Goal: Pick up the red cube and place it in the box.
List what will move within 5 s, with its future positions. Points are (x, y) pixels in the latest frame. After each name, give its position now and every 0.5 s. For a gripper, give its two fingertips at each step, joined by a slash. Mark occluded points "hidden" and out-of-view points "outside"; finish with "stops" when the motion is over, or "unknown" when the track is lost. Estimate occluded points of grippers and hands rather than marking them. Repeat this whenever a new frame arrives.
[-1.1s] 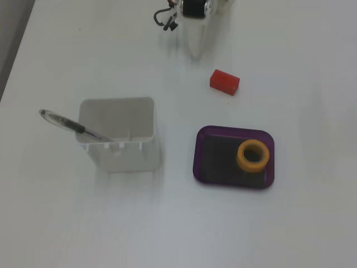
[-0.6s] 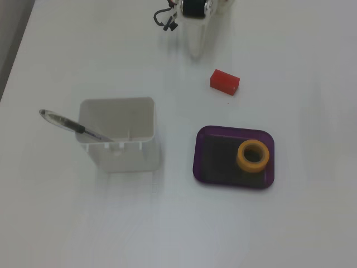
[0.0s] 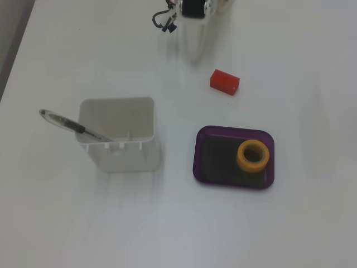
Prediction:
red block: (225, 82) (225, 82) (225, 82) (225, 82) (225, 82) (227, 80) (232, 73) (232, 86) (225, 127) (222, 141) (221, 149)
gripper: (193, 50)/(193, 51) (189, 53)/(187, 53) (203, 46)/(200, 49) (227, 65)/(218, 81) (224, 64)/(214, 80) (231, 70)/(223, 87) (229, 69)/(227, 72) (252, 78)/(253, 80) (229, 132)/(229, 135) (224, 136)/(224, 139) (226, 141)/(225, 153)

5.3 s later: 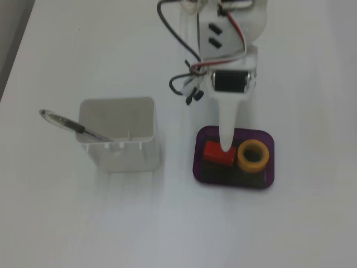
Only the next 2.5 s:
gripper: (233, 124)/(231, 143) outside/(229, 2) (218, 28)/(215, 30) (209, 51)/(206, 56) (209, 53)/(208, 53) (209, 53)/(208, 53)

